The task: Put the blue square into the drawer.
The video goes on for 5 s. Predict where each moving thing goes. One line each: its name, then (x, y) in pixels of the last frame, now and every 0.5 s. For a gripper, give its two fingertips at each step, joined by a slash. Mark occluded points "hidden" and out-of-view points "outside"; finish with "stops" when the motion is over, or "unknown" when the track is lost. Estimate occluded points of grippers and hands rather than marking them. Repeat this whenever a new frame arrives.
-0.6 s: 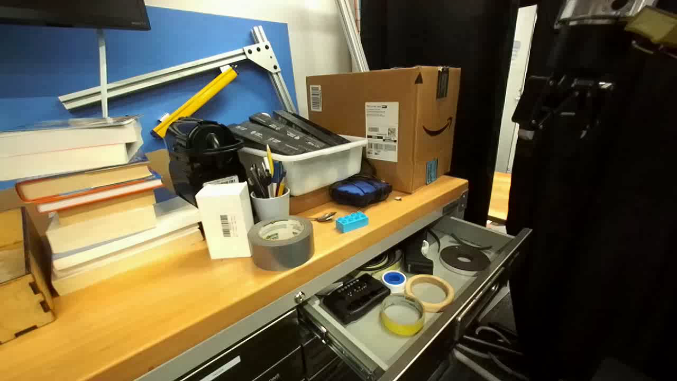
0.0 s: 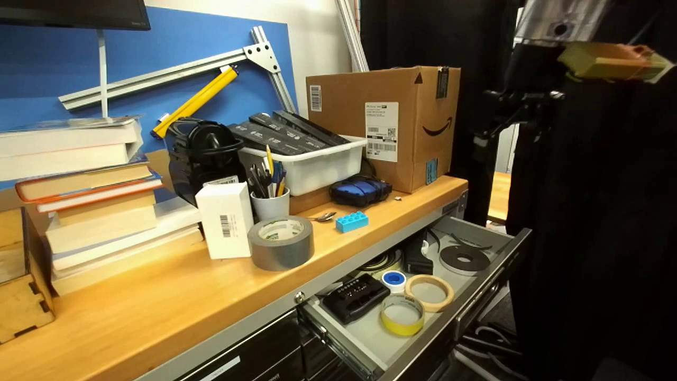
blue toy brick: (352, 221) (352, 221) (352, 221) (353, 221) (357, 221) (387, 223) (442, 246) (428, 290) (428, 290) (410, 280) hidden
black metal drawer with gray interior: (415, 294) (415, 294) (415, 294) (415, 294) (415, 294) (415, 294) (415, 294) (415, 294) (415, 294) (396, 286) (379, 279)
gripper: (519, 155)/(481, 161) (437, 191)/(403, 204) (397, 212)/(365, 228) (376, 218)/(345, 234) (370, 214)/(341, 230) (398, 217)/(376, 230) (458, 238)/(438, 253) (487, 239)/(459, 259) (538, 268)/(520, 298) (506, 303)/(481, 330) (442, 289)/(409, 305)

